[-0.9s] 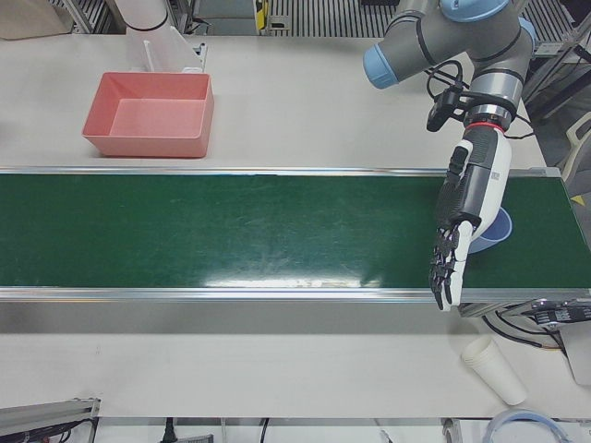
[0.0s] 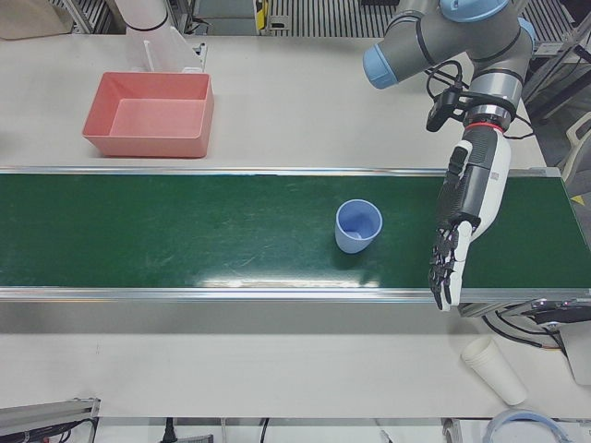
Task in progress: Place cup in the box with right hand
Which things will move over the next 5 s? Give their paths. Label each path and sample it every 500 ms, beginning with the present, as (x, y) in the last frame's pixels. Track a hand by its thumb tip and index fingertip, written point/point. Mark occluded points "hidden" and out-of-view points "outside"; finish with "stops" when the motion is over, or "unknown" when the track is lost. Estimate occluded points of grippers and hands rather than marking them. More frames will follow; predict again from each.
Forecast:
blue plastic cup: (357, 226) (283, 225) (211, 225) (139, 225) (82, 224) hidden hidden hidden hidden hidden hidden

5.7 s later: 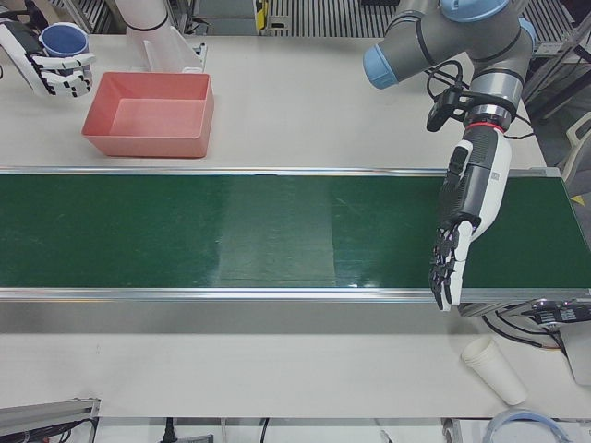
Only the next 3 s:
blue plastic cup: (68, 51) (87, 61) (110, 78) (136, 102) (163, 126) (176, 138) (176, 138)
left robot hand: (77, 28)/(94, 57) (102, 32)/(110, 64) outside outside outside outside outside

